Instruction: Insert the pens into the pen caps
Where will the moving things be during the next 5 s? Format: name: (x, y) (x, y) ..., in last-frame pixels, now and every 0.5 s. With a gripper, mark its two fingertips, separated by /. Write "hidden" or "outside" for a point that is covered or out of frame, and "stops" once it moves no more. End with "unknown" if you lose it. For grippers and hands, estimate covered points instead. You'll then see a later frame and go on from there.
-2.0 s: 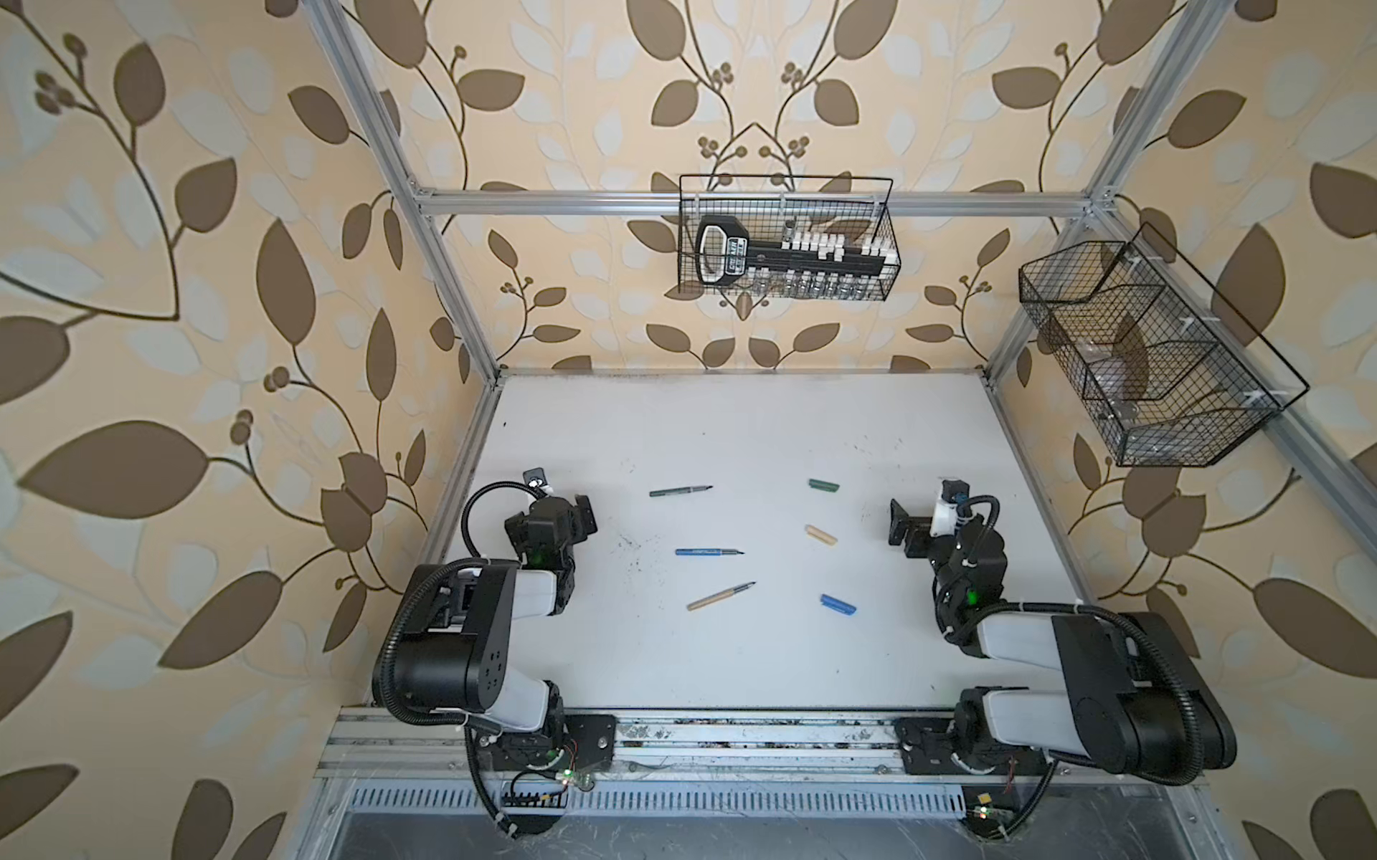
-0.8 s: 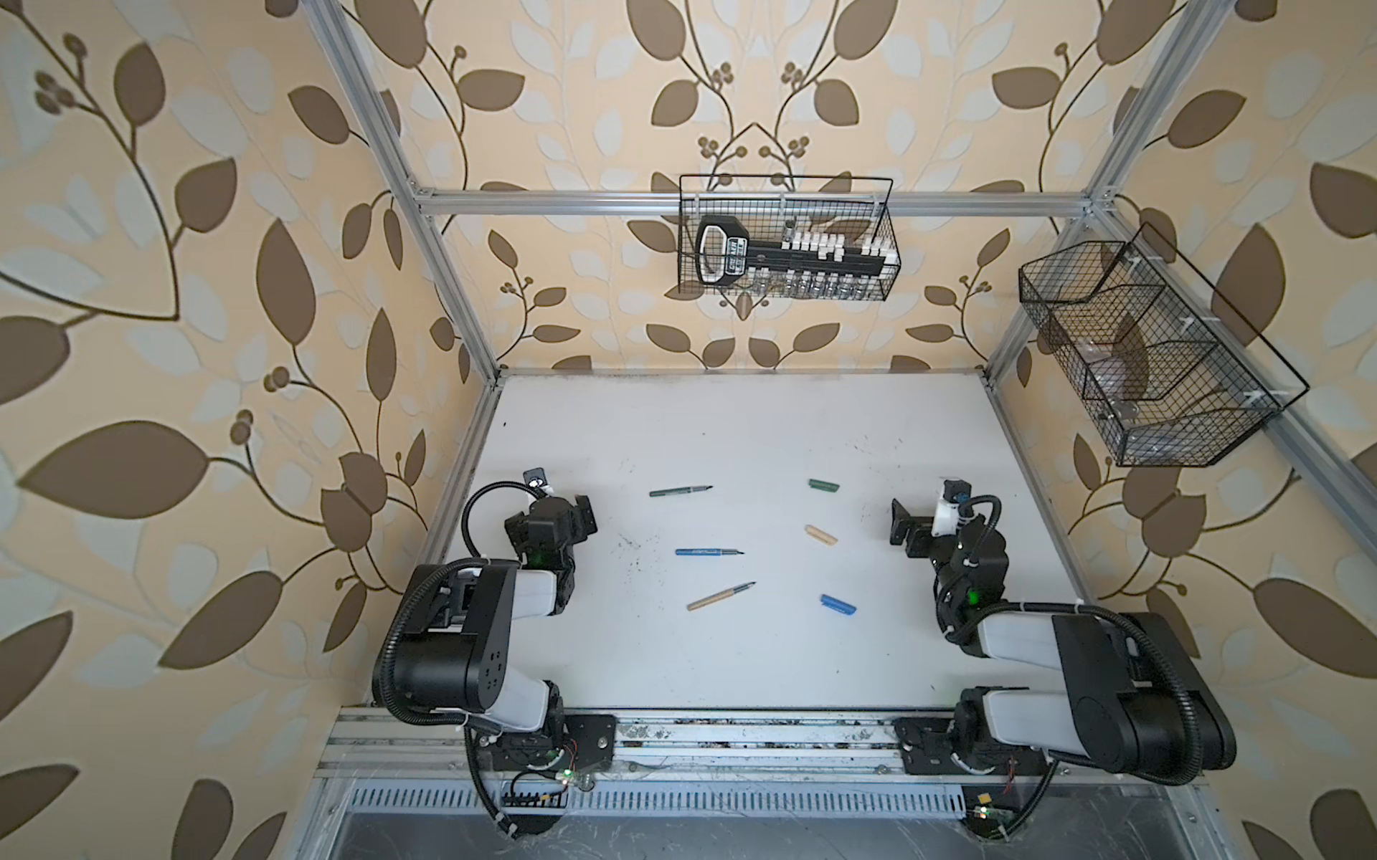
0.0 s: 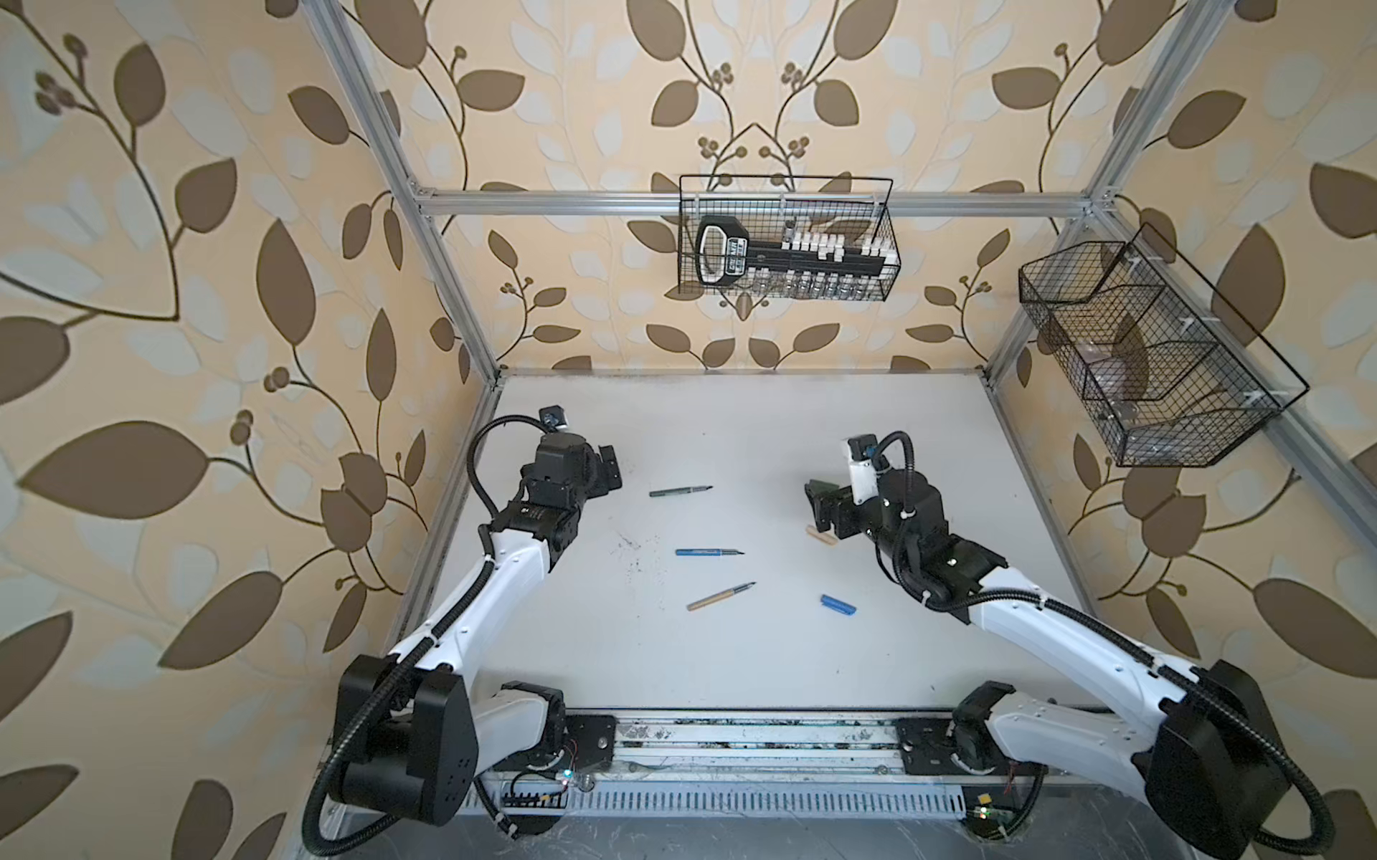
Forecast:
robot's left gripper: (552, 468)/(606, 456) (601, 521)/(654, 513) (650, 557)/(703, 565) (648, 538)/(701, 546) (636, 530)/(692, 536) (632, 528)/(688, 535) (628, 532)/(684, 537) stops
robot's right gripper: (809, 487)/(857, 472) (821, 540)/(864, 531) (828, 584)/(871, 581) (819, 615)/(857, 620) (813, 610)/(849, 622) (821, 591)/(856, 605) (786, 574)/(819, 579) (793, 582)/(825, 579) (811, 594)/(831, 592) (814, 600)/(829, 598) (819, 602)/(830, 600)

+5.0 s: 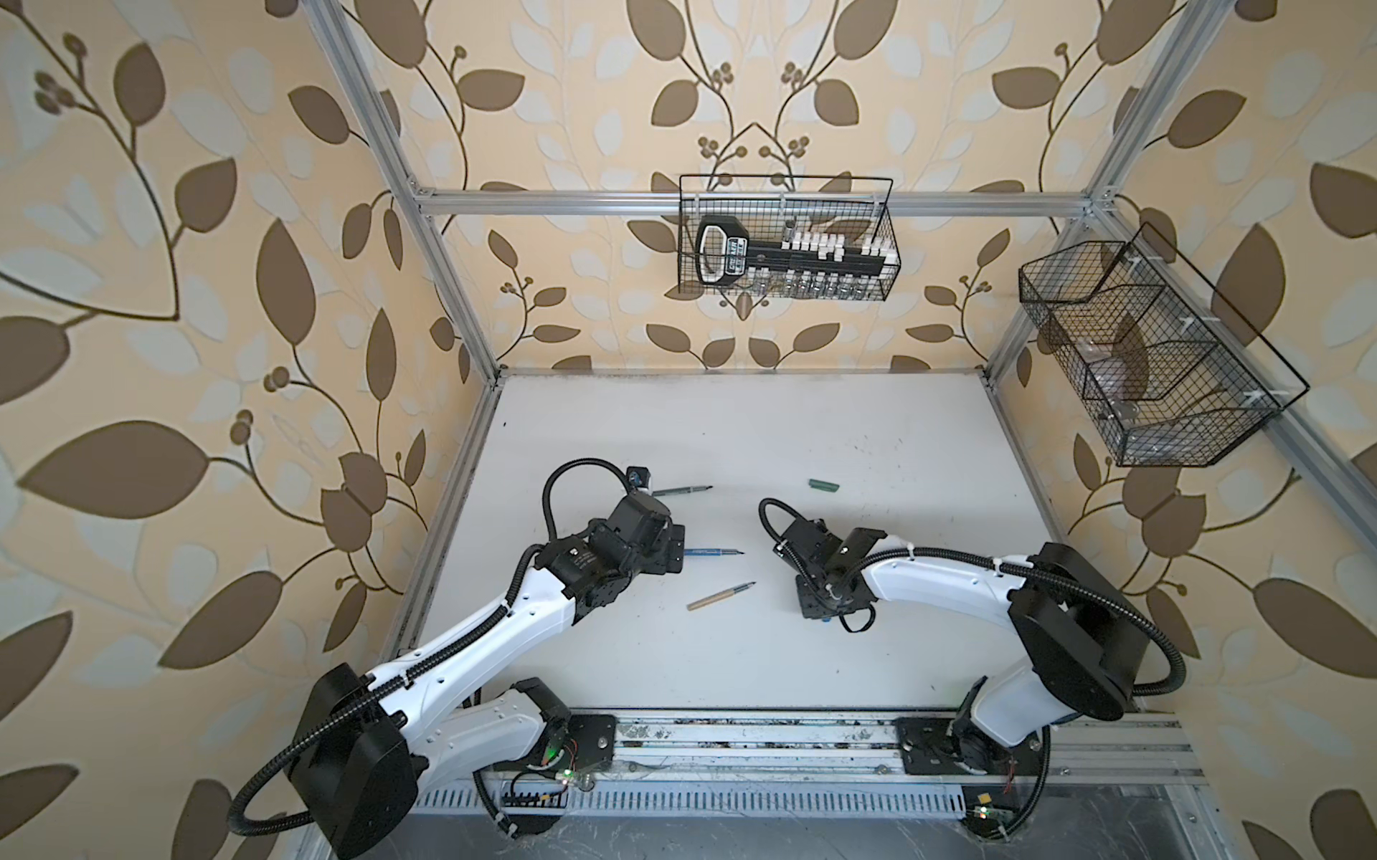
robot's left gripper: (619, 532)/(676, 538) (619, 532)/(676, 539) (637, 540)/(690, 553) (679, 527)/(723, 549) (675, 543)/(714, 567) (685, 543)/(719, 563) (698, 542)/(721, 551) (701, 547)/(718, 550) (689, 559)/(711, 559) (680, 551)/(714, 558) (677, 555)/(707, 567)

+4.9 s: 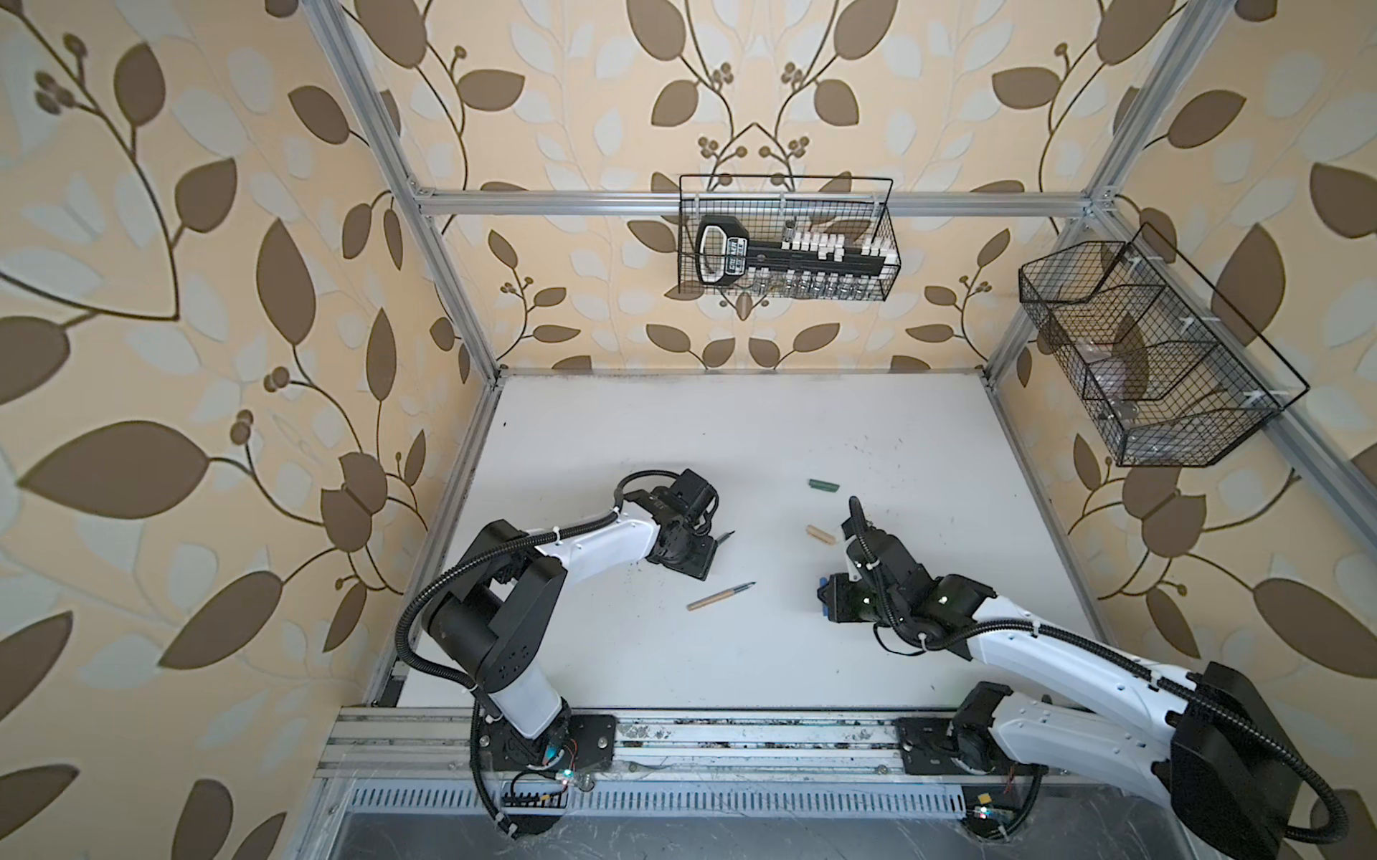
blue pen: (708, 553) (708, 553) (708, 553) (708, 553) (708, 553) hidden hidden (724, 492) (751, 515) stops
blue pen cap: (824, 591) (824, 591) (824, 591) (824, 590) (824, 588) (824, 584) (820, 561) (811, 514) (805, 490) (806, 475) (800, 473)
robot's left gripper: (676, 556)/(707, 567) (675, 559)/(705, 572) (678, 563)/(703, 574) (684, 561)/(704, 570) (689, 564)/(702, 571) (693, 566)/(698, 569) (695, 545)/(699, 546) (718, 514)/(722, 516) (748, 542)/(752, 545) (753, 542)/(756, 545) (757, 531)/(761, 535)
robot's right gripper: (821, 593)/(825, 593) (821, 592)/(826, 593) (820, 593)/(824, 593) (820, 591)/(825, 591) (820, 590)/(825, 590) (820, 585)/(824, 585) (816, 568)/(820, 568) (808, 504)/(811, 503) (806, 473)/(809, 472) stops

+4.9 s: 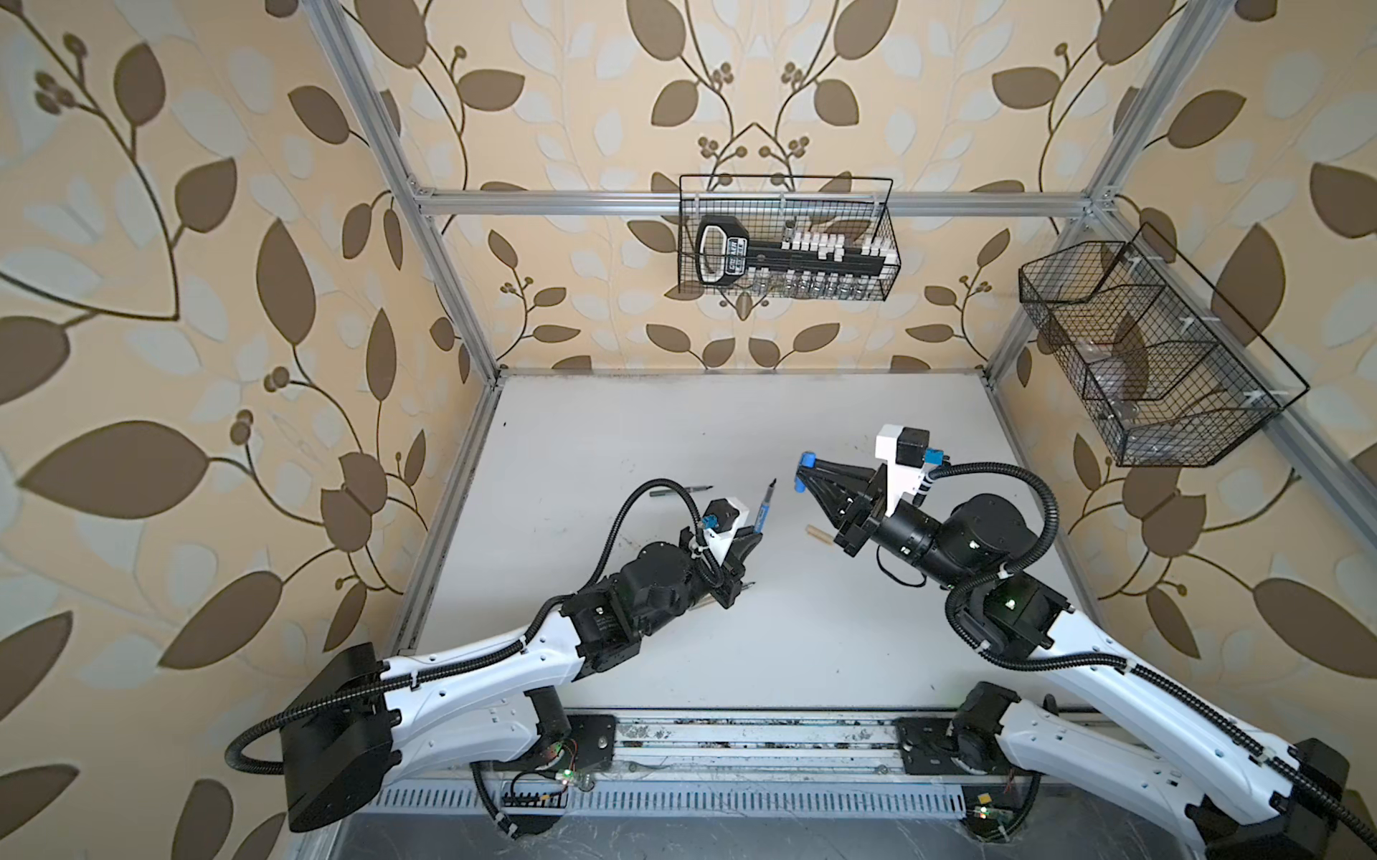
blue pen cap: (803, 473) (789, 475) (781, 466) (782, 466) (783, 465) (783, 464) (783, 462) (783, 461) (780, 462) (775, 465) (770, 467)
robot's right gripper: (801, 468)/(803, 465) (788, 469)/(790, 466) (780, 462)/(783, 459) (778, 462)/(781, 460) (780, 462)/(782, 460) (788, 455)/(791, 453) (793, 451)/(795, 449) (783, 454)/(785, 451) (777, 458)/(780, 456) stops

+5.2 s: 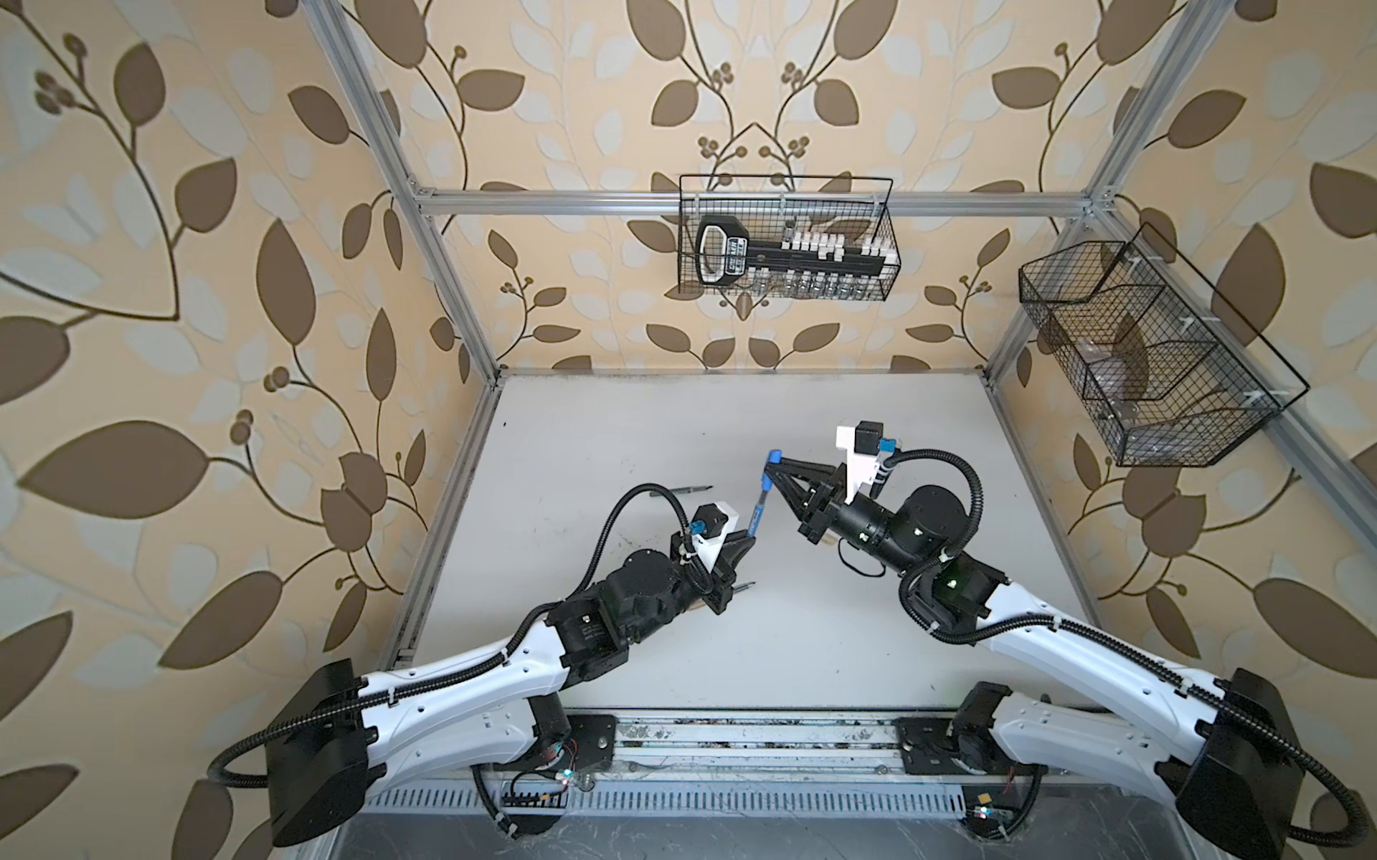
robot's left gripper: (748, 534)/(751, 537) (747, 534)/(750, 537) (747, 535)/(750, 538) (747, 534)/(750, 537) (747, 535)/(750, 537) (746, 533)/(749, 536) (747, 526)/(750, 529) (754, 521)/(757, 524) (762, 526)/(765, 529) (763, 528)/(766, 531) (745, 501)/(775, 528)
robot's right gripper: (768, 466)/(770, 464) (771, 466)/(774, 464) (768, 466)/(770, 464) (772, 466)/(775, 464) (766, 466)/(768, 464) (763, 473)/(765, 470) (754, 488)/(762, 480) (774, 496)/(789, 481) (763, 501)/(777, 487) (765, 493)/(773, 487) (776, 486)/(778, 485)

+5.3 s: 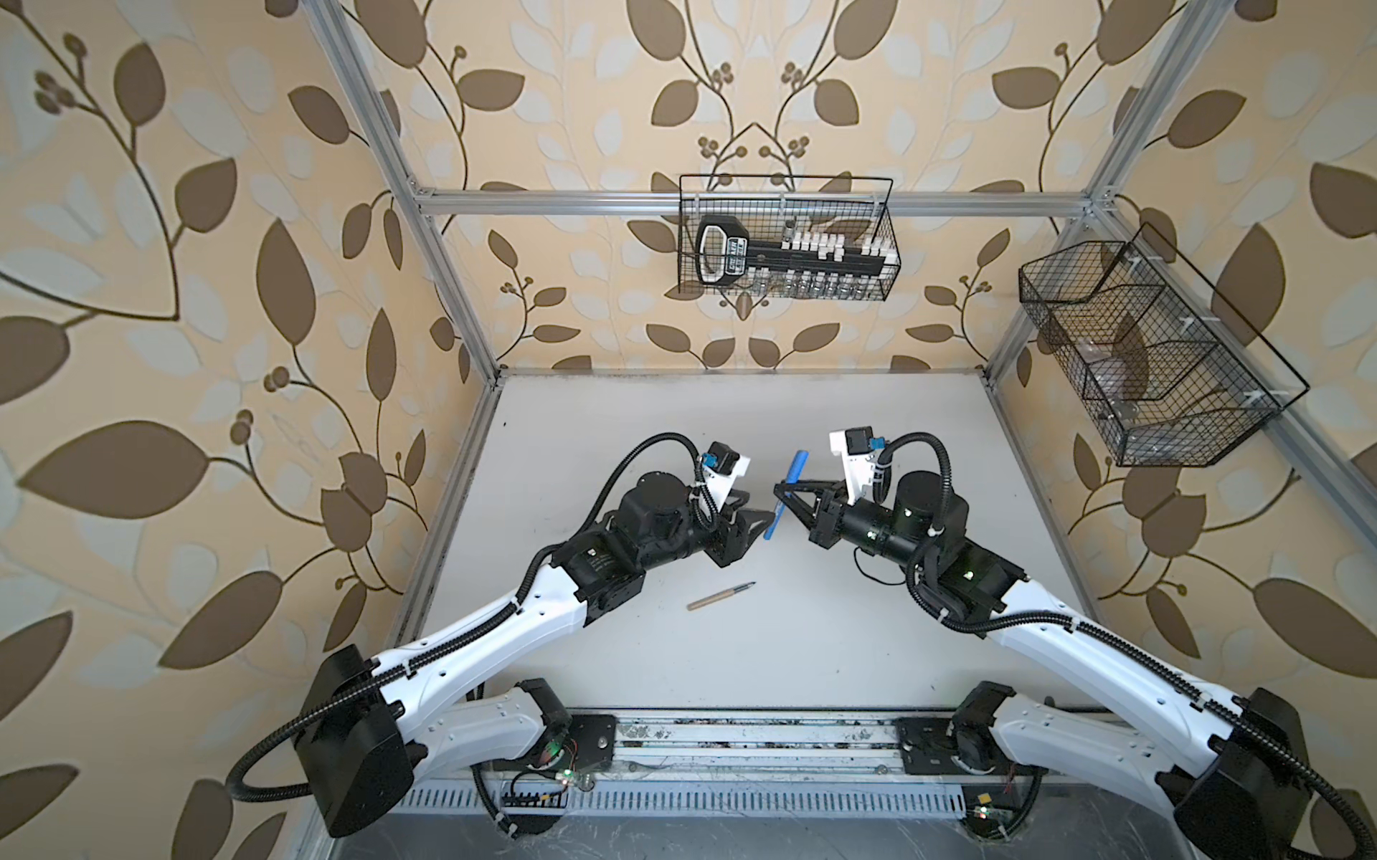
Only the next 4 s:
robot's left gripper: (751, 499)/(773, 518) (769, 524)/(782, 537) stops
robot's right gripper: (778, 487)/(779, 487) (780, 487)/(782, 486) (780, 485)/(782, 484) (780, 485)/(782, 485) (780, 485)/(782, 485) (793, 491)/(806, 486) (799, 457)/(816, 451) (781, 453)/(797, 447) (781, 451)/(792, 446)

